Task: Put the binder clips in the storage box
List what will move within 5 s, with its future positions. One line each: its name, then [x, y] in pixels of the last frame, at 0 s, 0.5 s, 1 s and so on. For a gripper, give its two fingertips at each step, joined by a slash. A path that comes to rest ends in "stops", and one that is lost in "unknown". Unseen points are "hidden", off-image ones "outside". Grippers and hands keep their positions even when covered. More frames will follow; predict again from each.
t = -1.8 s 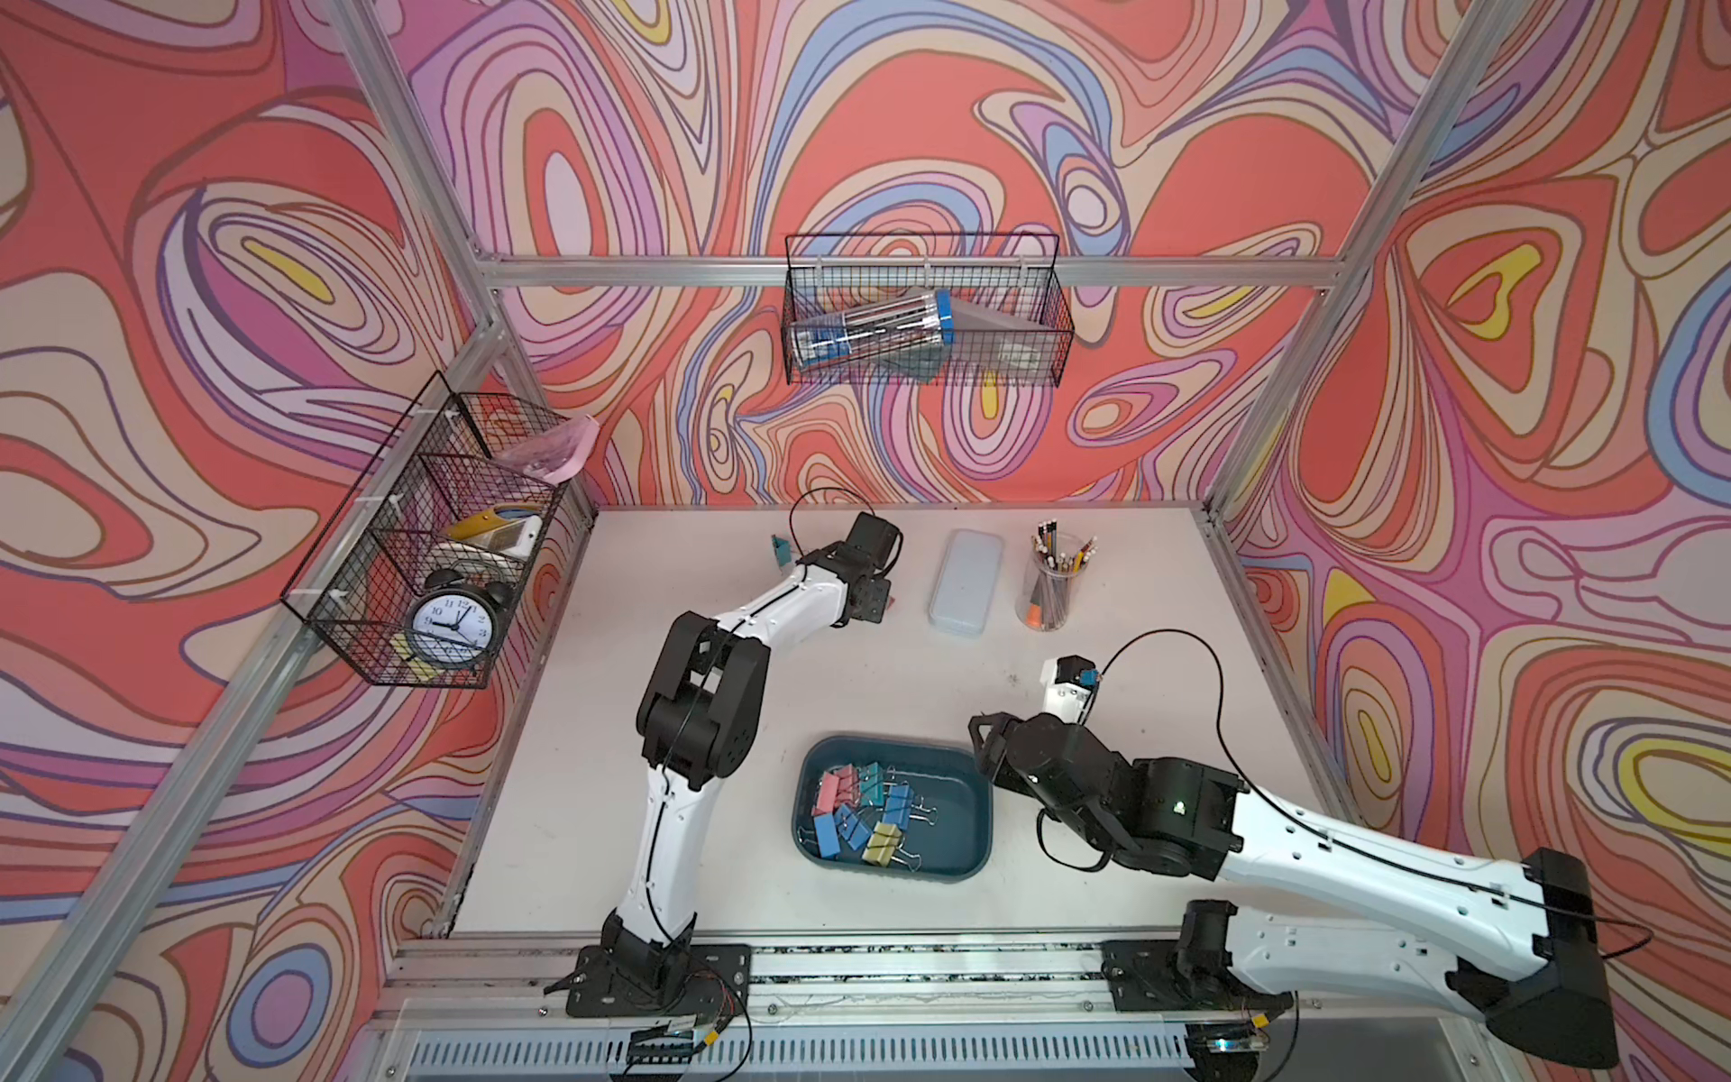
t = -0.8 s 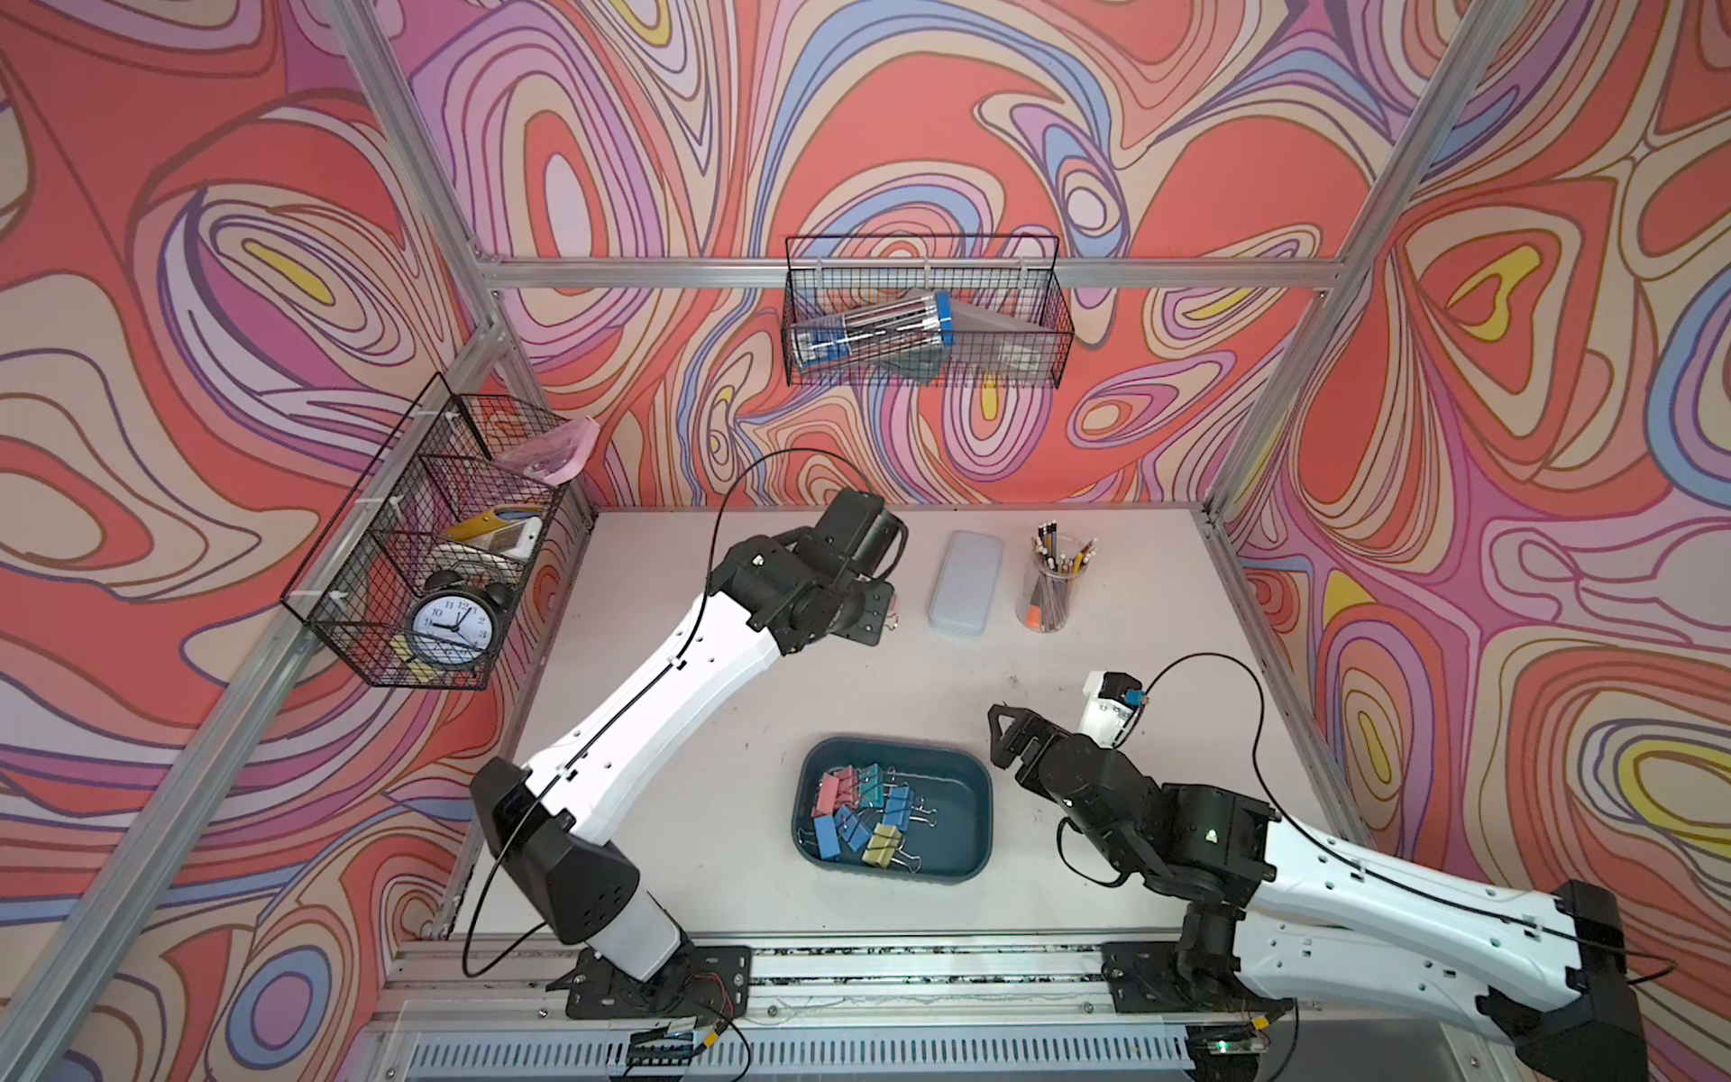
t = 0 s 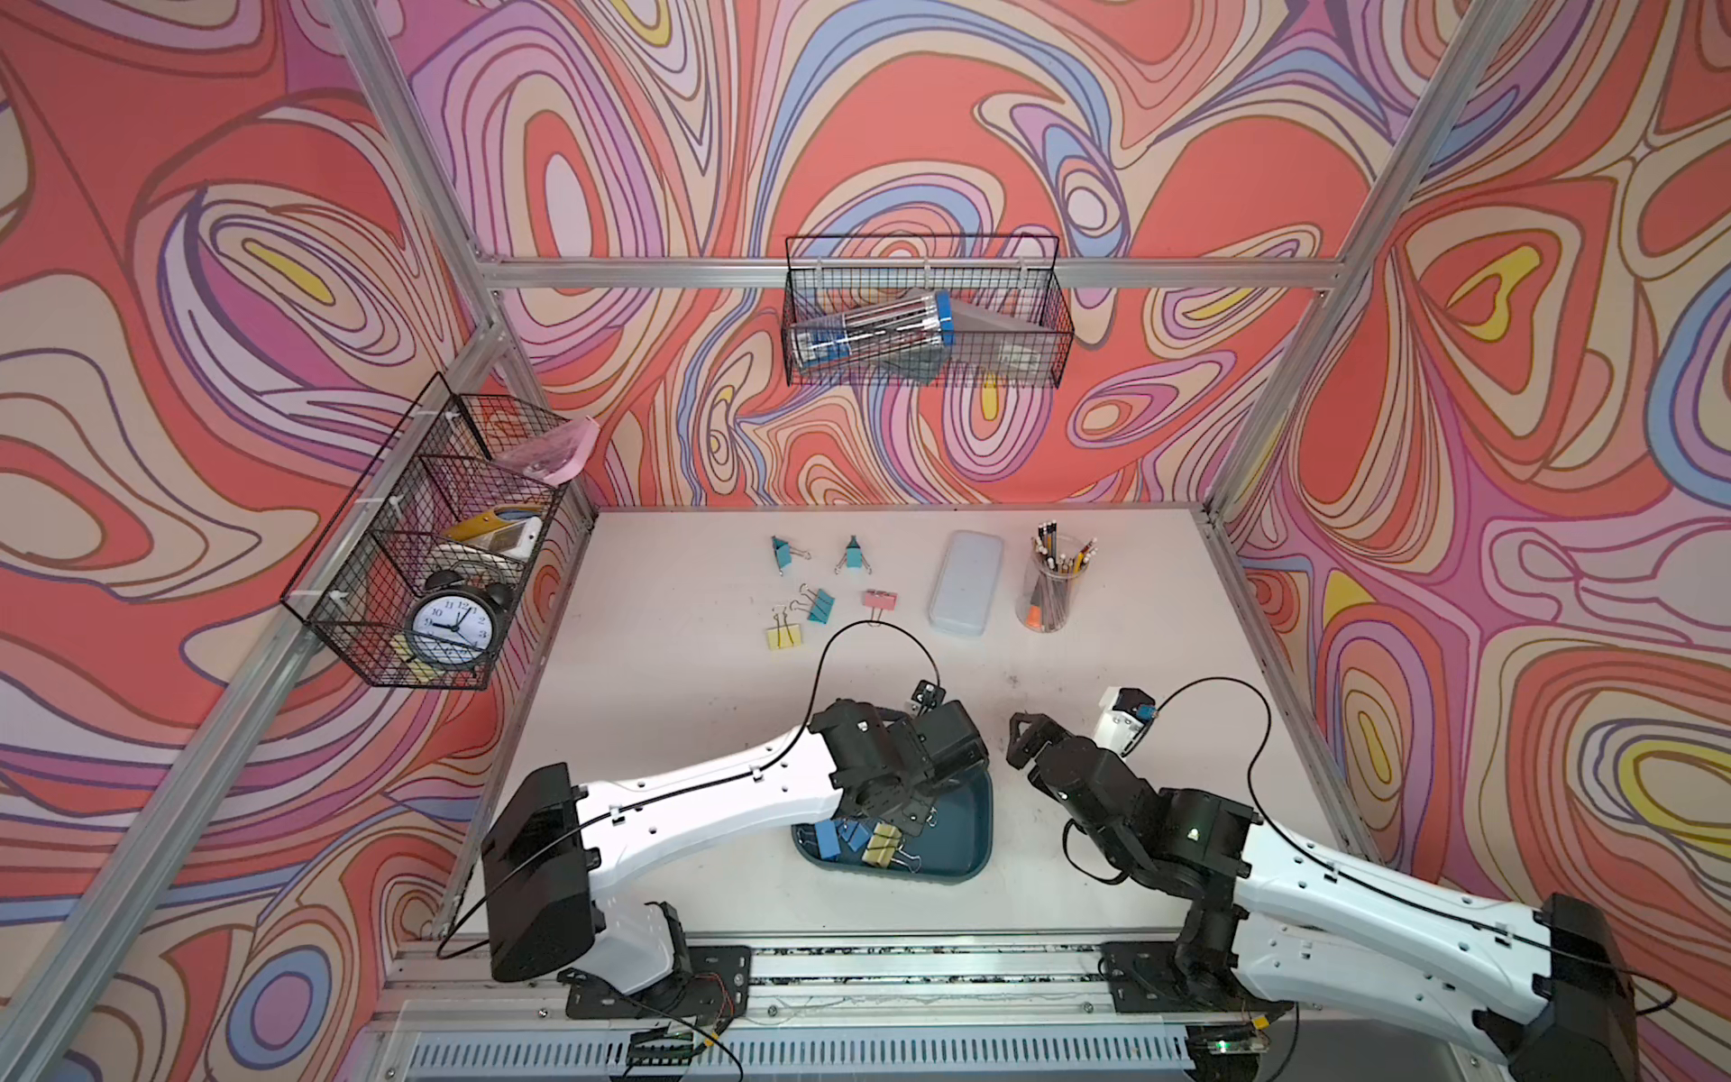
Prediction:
pink binder clip: [879, 601] [879, 601] [877, 602] [876, 603] hidden hidden hidden hidden [883, 665] [907, 771] [900, 800]
robot's left gripper: [892, 787]/[896, 790] [879, 808]/[887, 812] [839, 733]/[877, 744] [765, 718]/[839, 723] [768, 727]/[843, 734] [769, 728]/[845, 735] [771, 729]/[846, 736] [759, 725]/[834, 729] [749, 727]/[822, 724] [749, 728]/[818, 715] [749, 727]/[808, 698]
robot's right gripper: [1017, 719]/[1073, 755] [988, 717]/[1050, 746] [929, 638]/[990, 659] [873, 582]/[921, 598] [871, 602]/[909, 588] [872, 607]/[893, 591] [870, 589]/[871, 588] [867, 579]/[868, 578] [888, 662]/[889, 662] [926, 764]/[927, 764] [914, 790]/[919, 793]

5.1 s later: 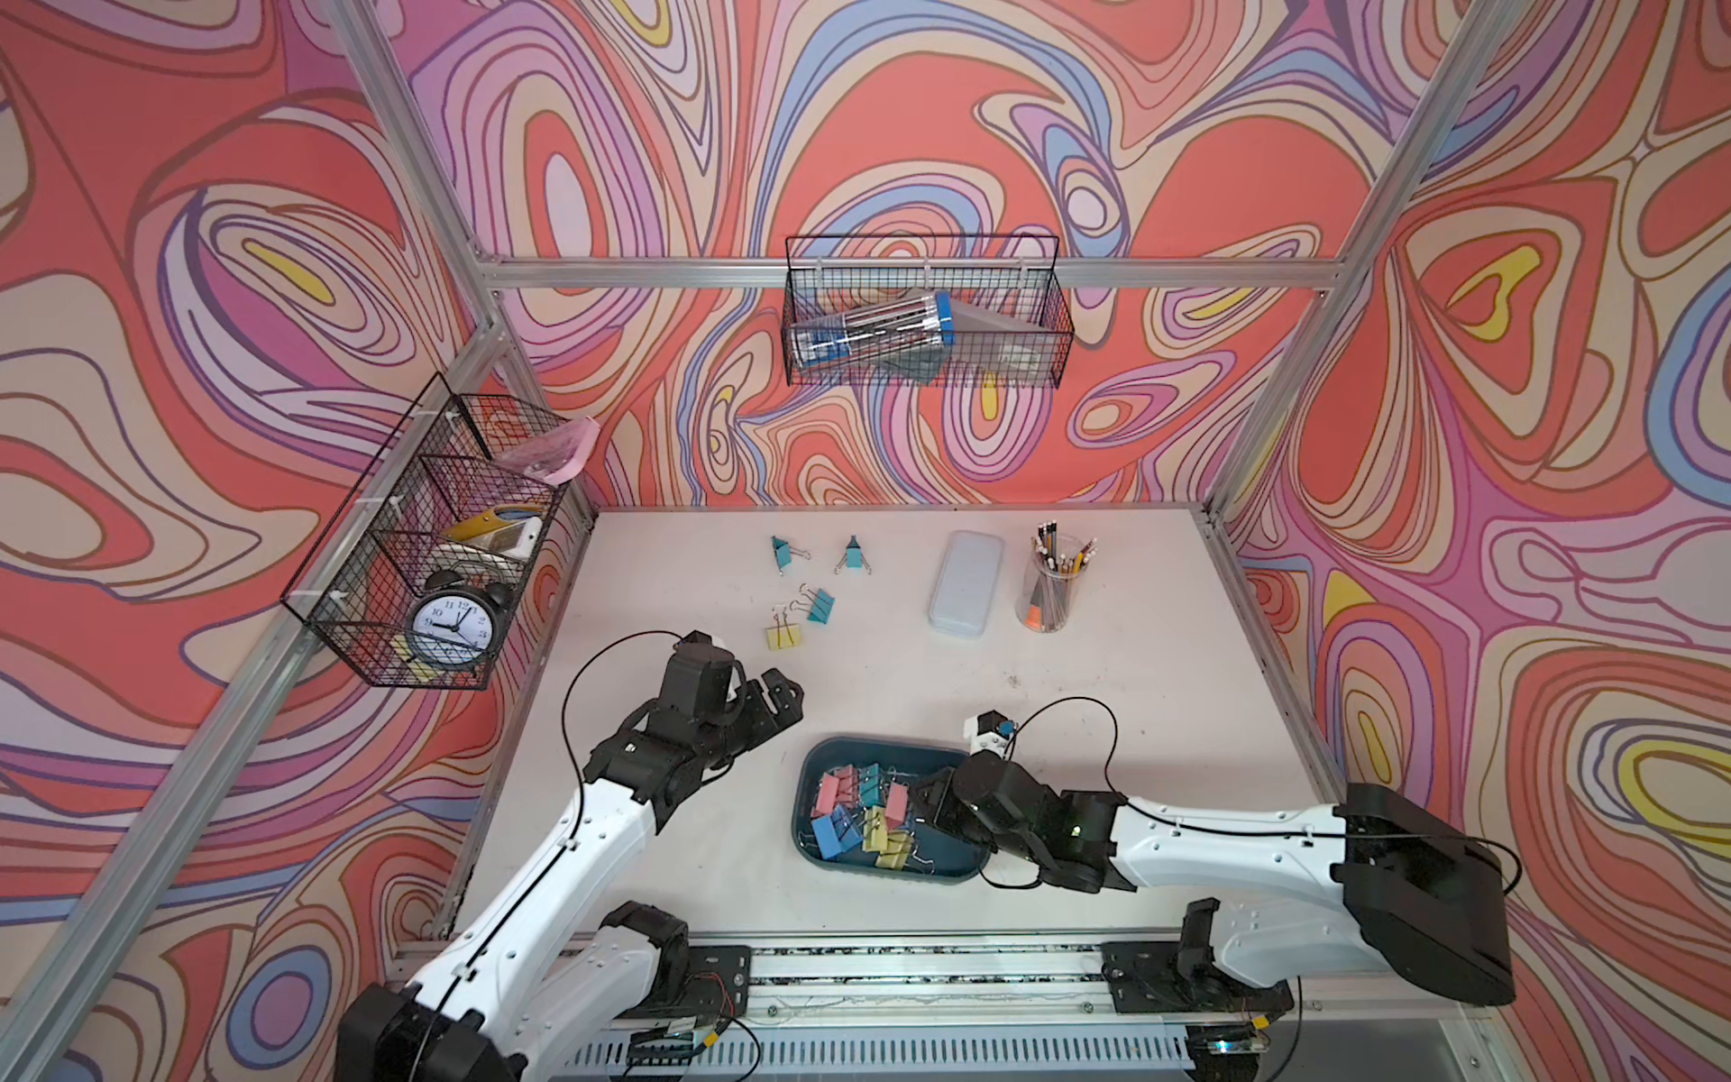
yellow binder clip: [782, 633] [782, 633] [782, 633] [787, 635] [795, 630] [852, 687] hidden hidden hidden [893, 847] [893, 847]
robot's left gripper: [749, 723]/[801, 691] [752, 633]/[787, 618] [765, 595]/[791, 585] [787, 608]/[796, 604] [786, 615]/[788, 614] [847, 621]/[850, 622] [908, 764]/[911, 766] [909, 811]/[912, 814] [897, 796]/[926, 818] [737, 671]/[808, 671] [675, 741]/[733, 704]
robot's right gripper: [912, 789]/[924, 794] [931, 732]/[966, 743] [909, 723]/[954, 725] [918, 718]/[962, 723] [919, 723]/[961, 731] [941, 735]/[984, 748] [969, 736]/[1012, 755] [974, 743]/[1016, 764] [935, 714]/[982, 727] [835, 621]/[883, 619] [802, 616]/[842, 609]

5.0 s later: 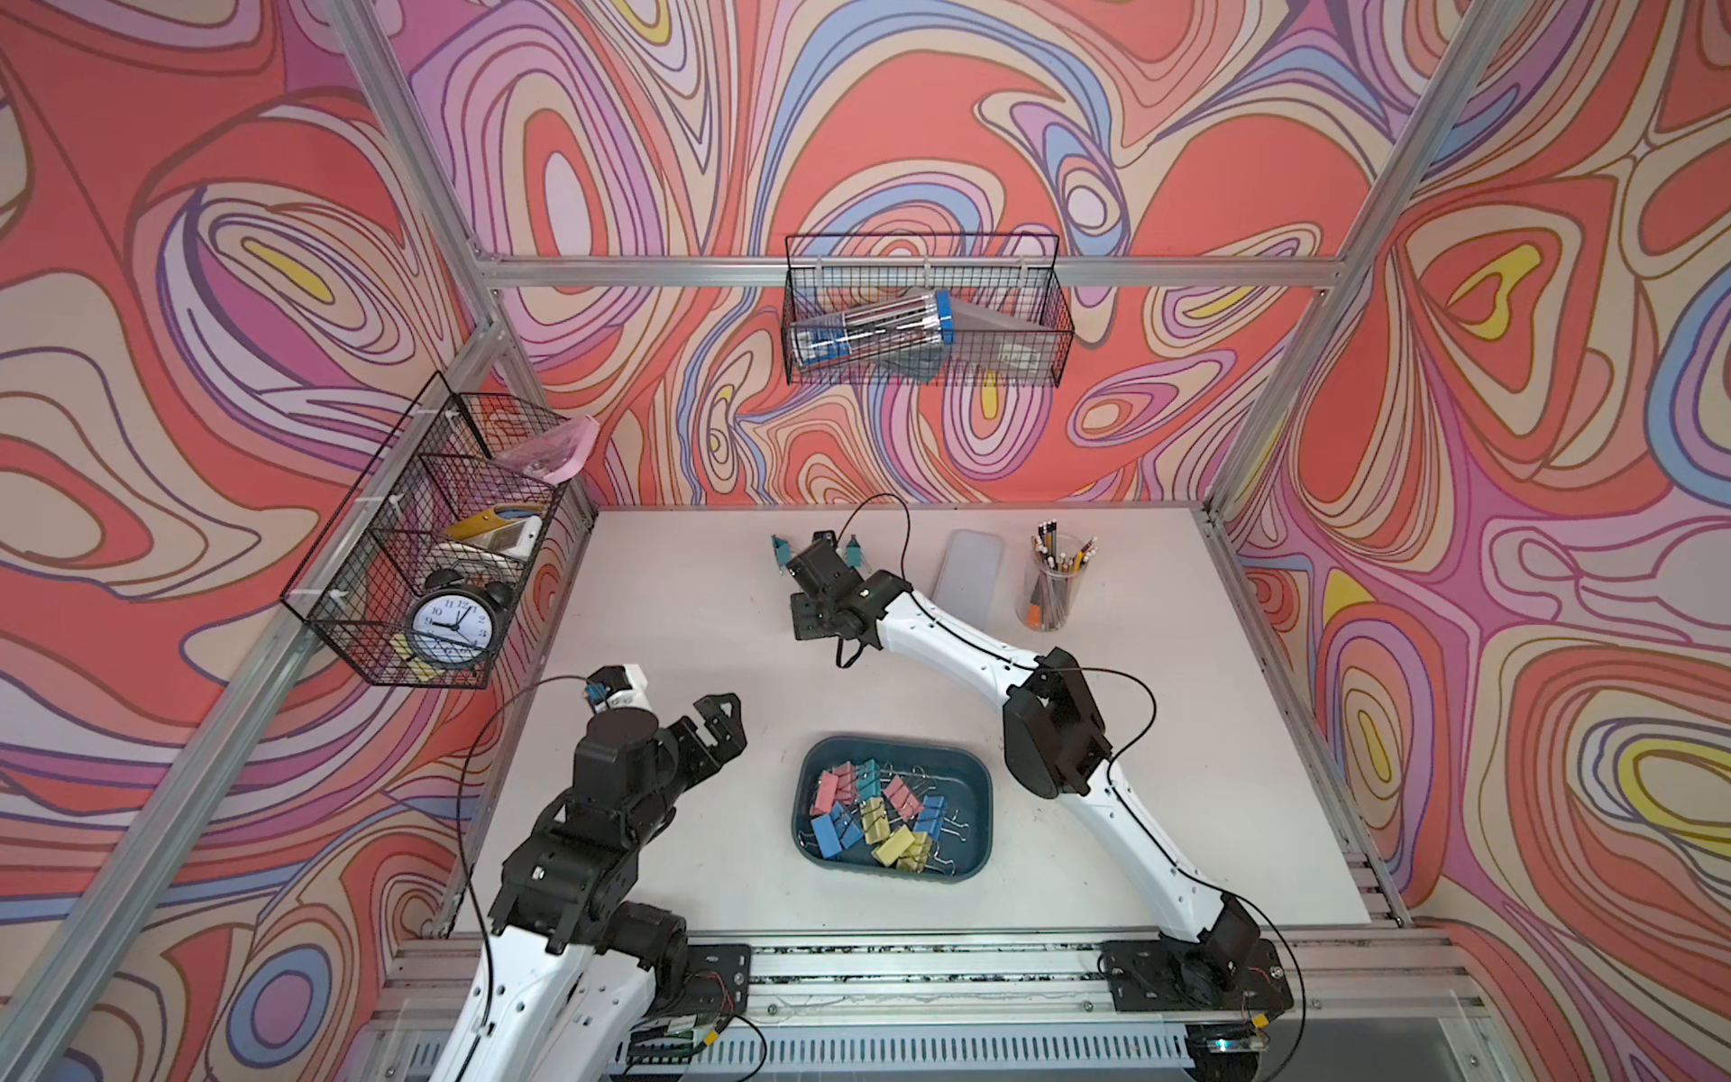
teal binder clip: hidden hidden hidden hidden [837, 636] hidden hidden hidden [909, 717] hidden [936, 811]
robot's left gripper: [677, 736]/[735, 700] [674, 768]/[728, 728] [676, 769]/[731, 729] [679, 770]/[734, 730] [687, 769]/[741, 729] [687, 767]/[742, 729] [687, 767]/[742, 729] [711, 743]/[768, 716] [734, 718]/[787, 698] [747, 717]/[798, 696] [789, 674]/[834, 662]
robot's right gripper: [802, 614]/[842, 608] [792, 595]/[830, 590] [814, 599]/[834, 599] [834, 627]/[845, 627] [828, 616]/[850, 616] [819, 618]/[845, 610] [841, 609]/[842, 609] [865, 603]/[867, 603] [944, 745]/[946, 746] [950, 787]/[951, 788] [959, 766]/[978, 776]

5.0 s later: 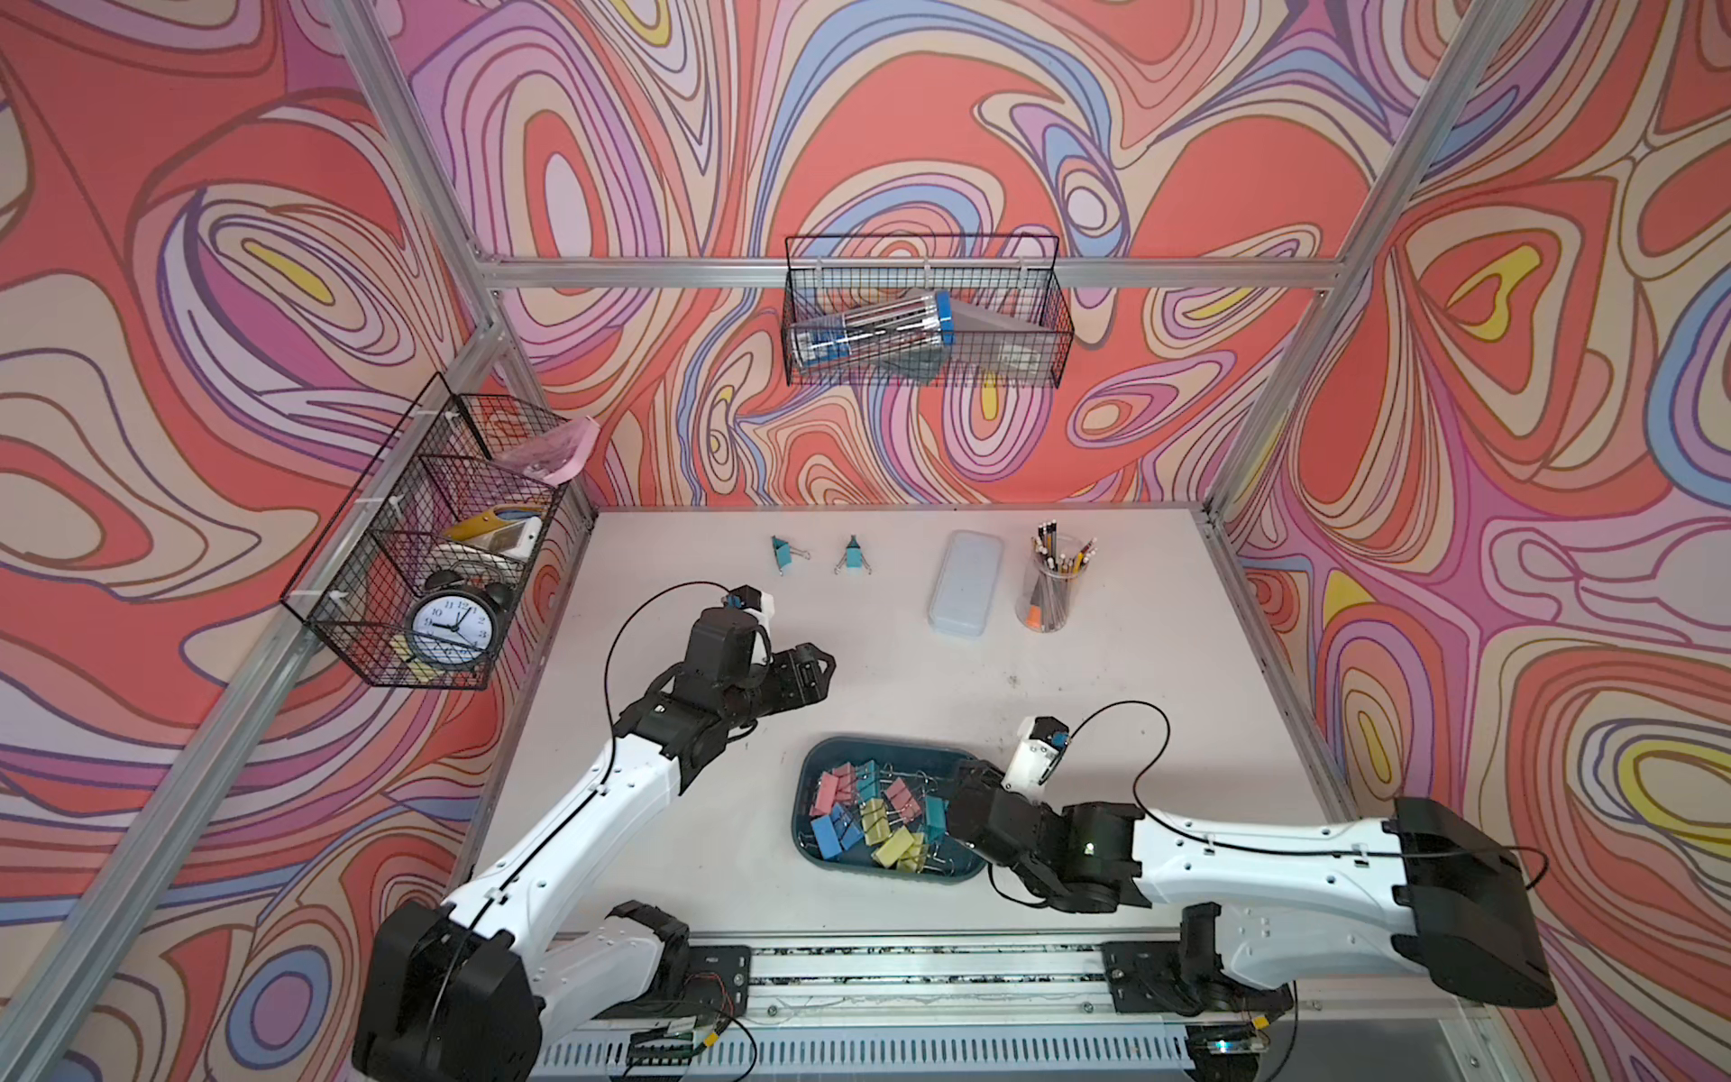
teal binder clip: [852, 557] hidden hidden hidden [865, 563] [904, 696] [911, 788] [911, 814] stops
robot's left gripper: [789, 674]/[834, 662] [823, 563]/[857, 569] [830, 564]/[854, 572] [846, 575]/[848, 576] [848, 584]/[851, 584] [907, 708]/[910, 708] [874, 845]/[877, 846] [882, 831]/[892, 832] [859, 708]/[891, 716] [807, 598]/[838, 599] [769, 566]/[799, 562]
robot's right gripper: [959, 766]/[978, 776] [973, 727]/[1017, 733] [985, 726]/[1037, 730] [1003, 725]/[1056, 731] [1002, 732]/[1066, 747] [1018, 751]/[1080, 777] [1013, 755]/[1075, 783] [1014, 760]/[1077, 788] [1008, 730]/[1078, 753] [964, 714]/[1039, 723] [948, 717]/[1022, 723]

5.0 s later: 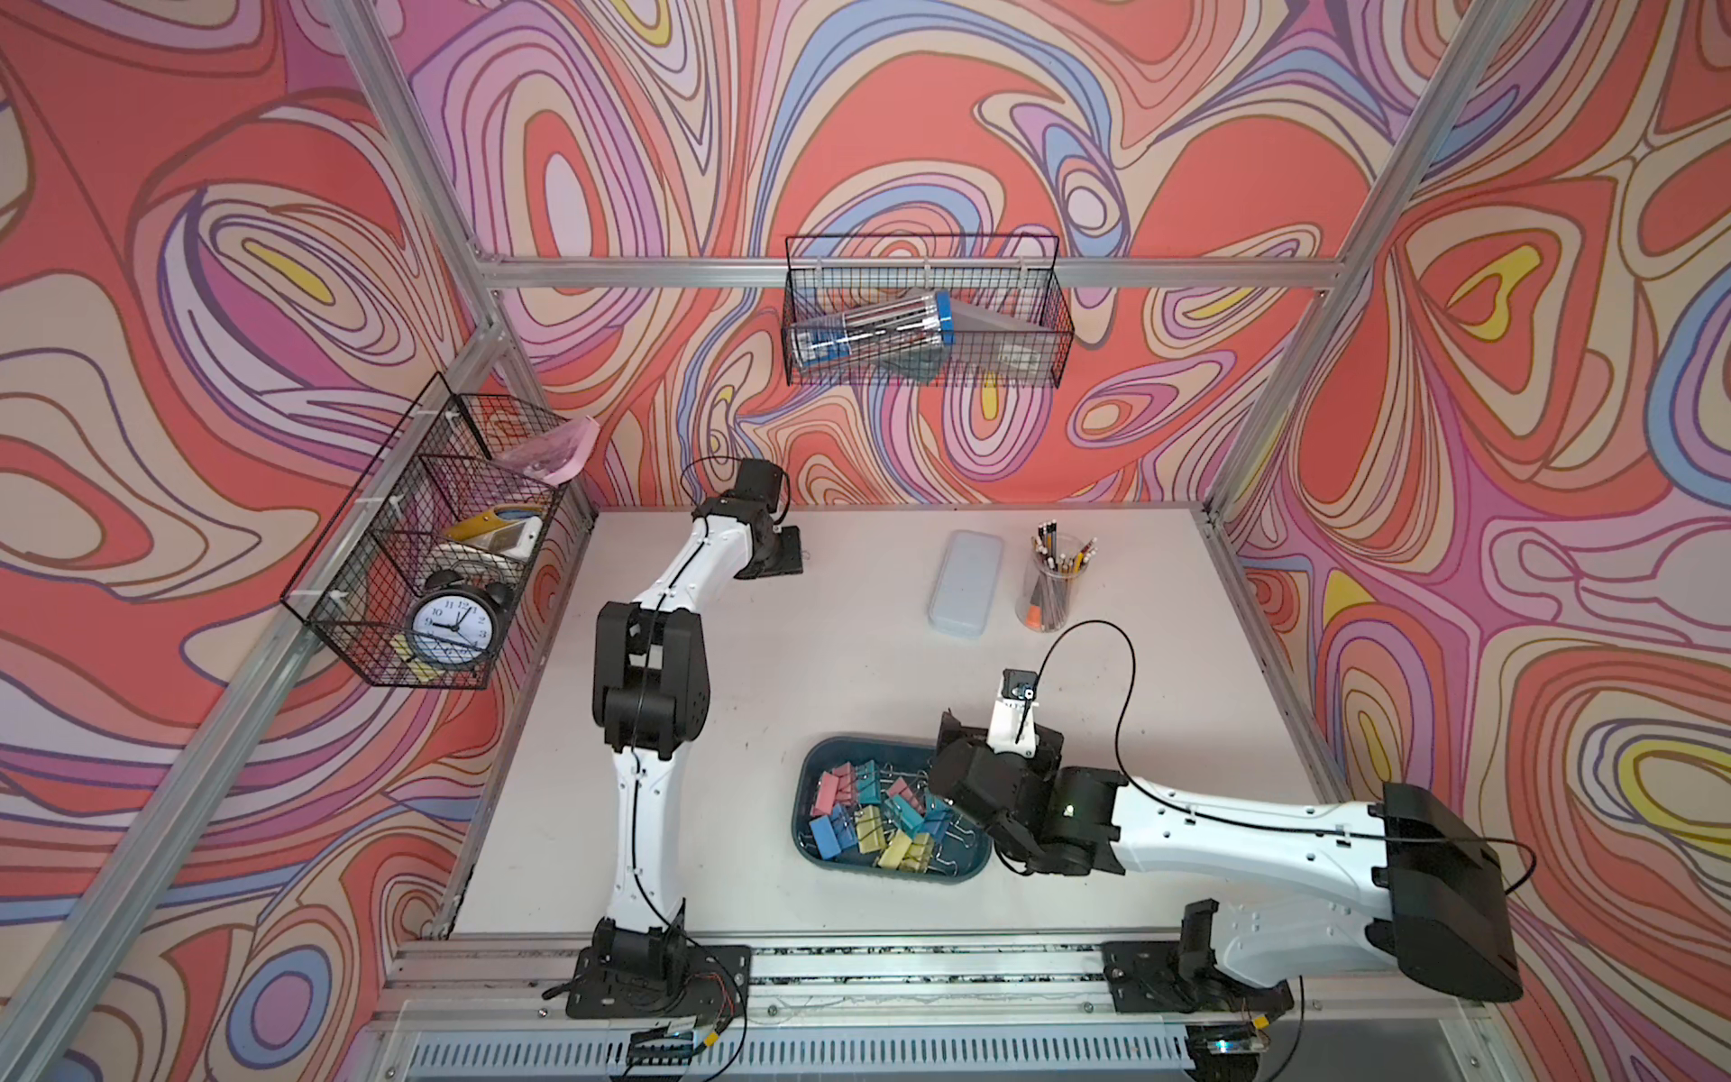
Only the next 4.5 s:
teal binder clip: hidden hidden hidden [860, 595] [885, 662] [917, 746] [949, 830] [955, 847] stops
robot's left gripper: [769, 566]/[799, 562] [773, 570]/[787, 567] [783, 584]/[785, 583] [830, 599]/[833, 598] [920, 790]/[923, 790] [941, 874]/[944, 874] [926, 834]/[953, 840] [755, 672]/[830, 693] [668, 684]/[738, 689] [667, 672]/[733, 674]
robot's right gripper: [948, 717]/[1022, 723] [958, 707]/[1031, 716] [962, 707]/[1035, 719] [973, 704]/[1041, 721] [1019, 677]/[1085, 705] [1039, 692]/[1100, 728] [1043, 691]/[1105, 727] [1096, 668]/[1172, 689] [1098, 641]/[1166, 650] [1104, 625]/[1169, 633]

